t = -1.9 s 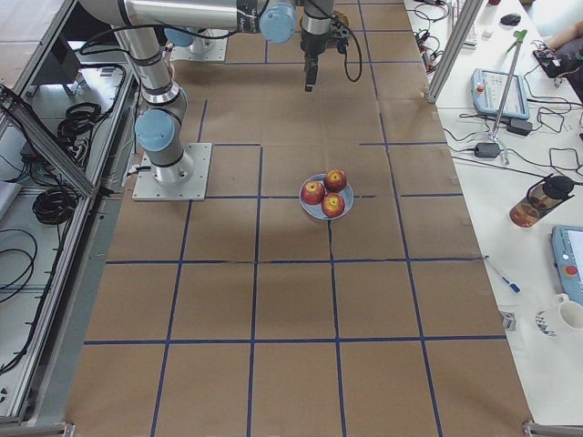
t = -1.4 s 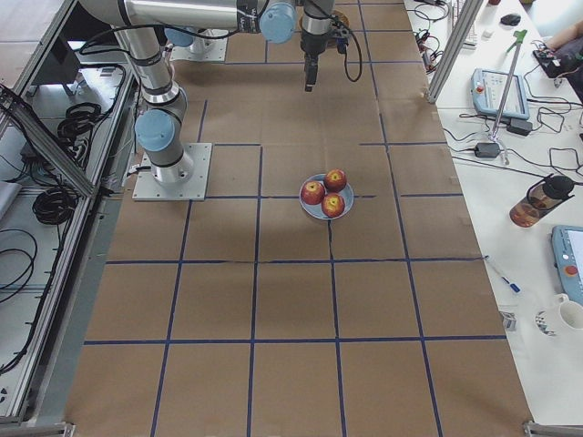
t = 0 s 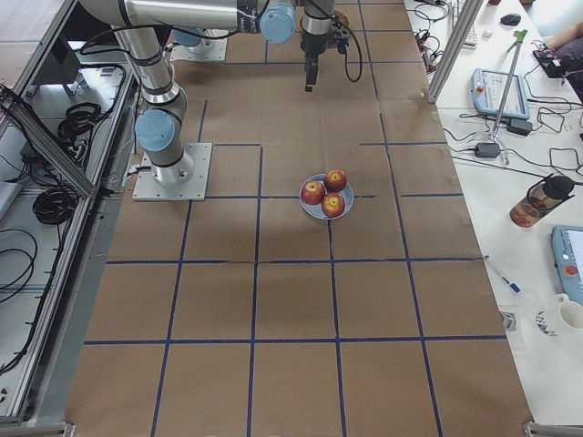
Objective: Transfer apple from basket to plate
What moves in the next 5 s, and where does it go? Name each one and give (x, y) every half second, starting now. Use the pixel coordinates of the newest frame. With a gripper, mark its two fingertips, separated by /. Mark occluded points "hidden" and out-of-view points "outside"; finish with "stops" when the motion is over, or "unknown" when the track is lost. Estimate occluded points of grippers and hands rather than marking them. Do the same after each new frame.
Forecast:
red-yellow apple: hidden hidden hidden hidden hidden hidden hidden (331, 54) (328, 69) (326, 84) (325, 90)
robot's left gripper: outside outside/(317, 6) (328, 15)/(322, 25) (327, 22)/(321, 31) (325, 26)/(321, 33) (327, 23)/(324, 28) (330, 29)/(329, 36) (328, 61)/(329, 68) (323, 81)/(324, 89) (323, 87)/(324, 95) (325, 90)/(325, 98)

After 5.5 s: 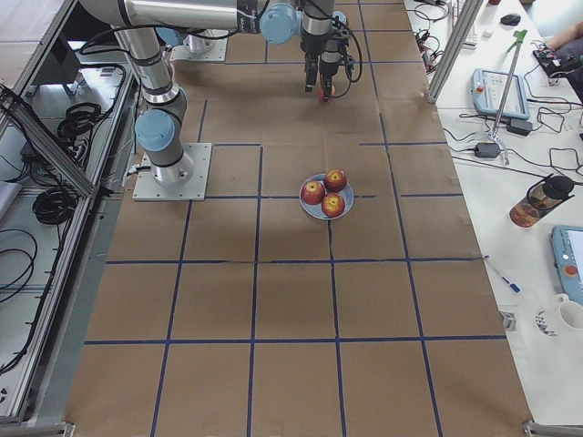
red-yellow apple: (325, 93) (325, 93) (325, 93) (325, 93) (325, 93) (325, 93) (325, 93) (325, 93) (329, 87) (334, 89) (341, 119)
robot's left gripper: (324, 91)/(325, 100) (327, 78)/(328, 91) (322, 29)/(322, 42) outside/(304, 1) outside stops
robot's right gripper: (308, 73)/(308, 91) (308, 73)/(308, 91) (308, 72)/(308, 91) (316, 70)/(316, 88) (323, 60)/(322, 75) (326, 69)/(324, 84) (328, 82)/(327, 97) (327, 89)/(327, 103) (329, 88)/(329, 98) (338, 88)/(338, 97) (342, 119)/(345, 129)

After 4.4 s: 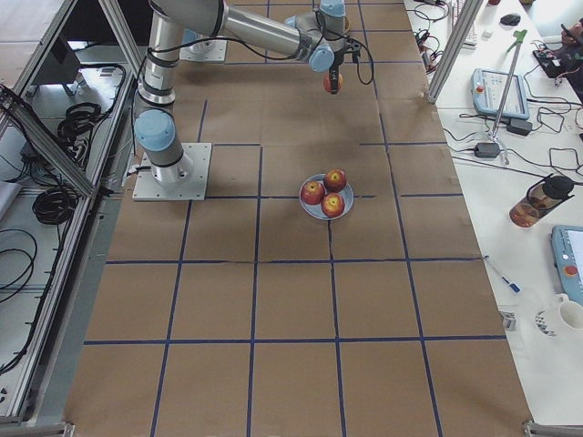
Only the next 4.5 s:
red-yellow apple: (332, 82) (339, 112) (336, 145) (329, 172) (329, 177) stops
robot's right gripper: (334, 85)/(335, 94) (343, 109)/(345, 119) (337, 152)/(340, 164) (328, 173)/(332, 185) (327, 179)/(330, 191) (327, 178)/(332, 193) (331, 172)/(337, 193) (345, 141)/(353, 162) (332, 86)/(335, 107) (319, 64)/(318, 82)

